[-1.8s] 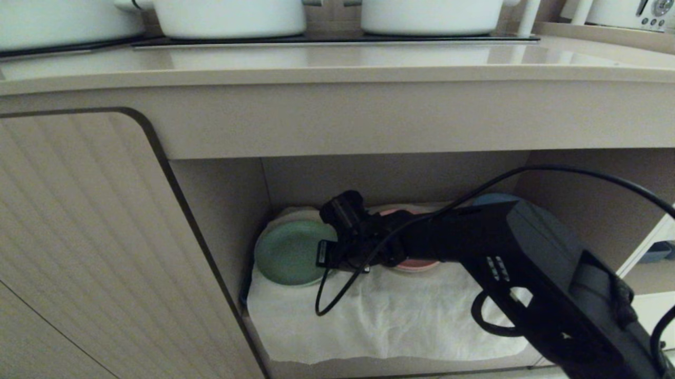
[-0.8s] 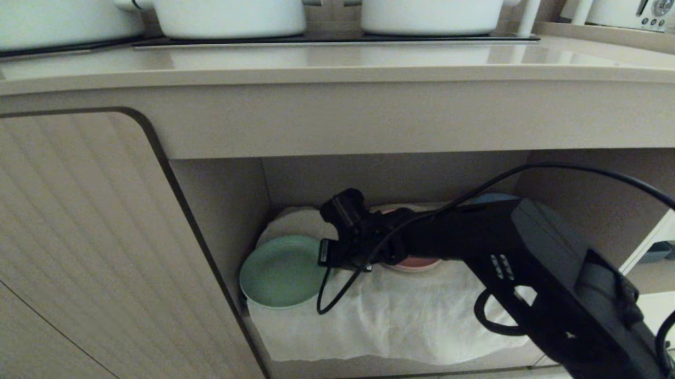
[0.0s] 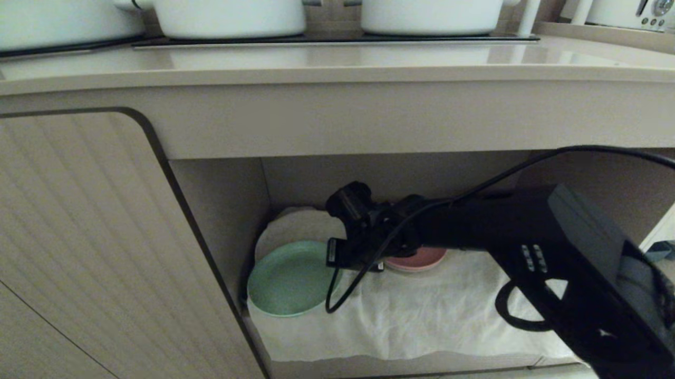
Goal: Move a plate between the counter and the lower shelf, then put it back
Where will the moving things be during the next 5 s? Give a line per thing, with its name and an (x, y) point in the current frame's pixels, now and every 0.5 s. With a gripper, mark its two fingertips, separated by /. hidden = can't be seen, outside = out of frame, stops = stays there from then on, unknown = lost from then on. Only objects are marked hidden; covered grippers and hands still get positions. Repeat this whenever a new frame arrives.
green plate: (293, 278) (297, 288) (305, 299) (311, 312) (325, 322) (342, 330) (362, 336) (389, 346) (428, 355) (471, 363) (510, 371)
black robot gripper: (321, 255)/(325, 262) (327, 261)/(331, 268) (334, 268)/(339, 276) (340, 280)/(344, 287) (353, 290)/(356, 297) (369, 297)/(372, 305) (389, 305)/(393, 313) (420, 316)/(423, 323) (466, 330)/(468, 337) (523, 349)/(523, 356) (573, 367)/(571, 375)

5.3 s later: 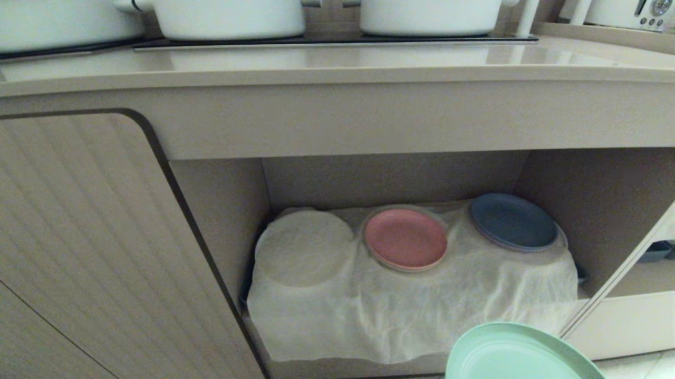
green plate: (529, 378) (540, 378) (548, 378) stops

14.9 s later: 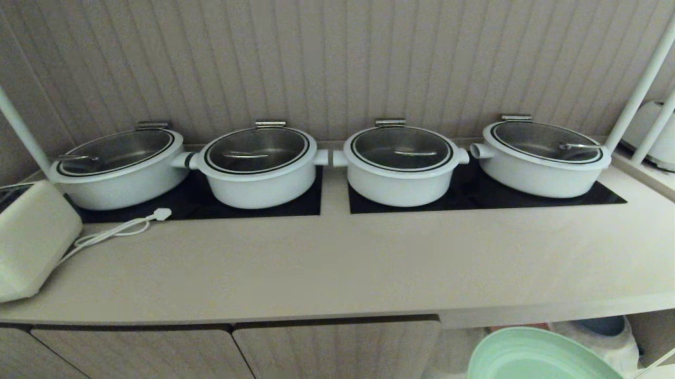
green plate: (550, 378) (549, 378) (547, 378) (534, 366) (506, 342) (460, 307) (422, 278) (386, 251) (369, 239) (364, 241) (363, 241)
black robot gripper: outside outside outside outside (583, 359)/(581, 365) (523, 310)/(522, 316) (470, 273)/(471, 280) (419, 240)/(421, 247) (398, 231)/(400, 238) (391, 232)/(393, 239) (388, 231)/(391, 241)

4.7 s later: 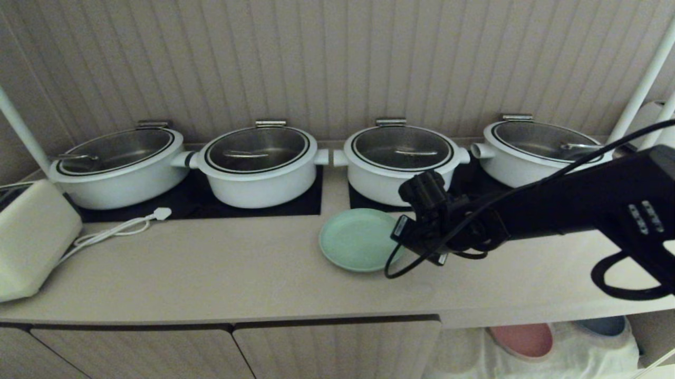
black robot gripper: (388, 231)/(390, 238) (387, 231)/(392, 244) (392, 228)/(397, 242) (399, 225)/(404, 239) (415, 225)/(418, 234) (435, 240)/(439, 247) (480, 236)/(483, 243) (566, 237)/(569, 245) (660, 262)/(662, 270) outside outside

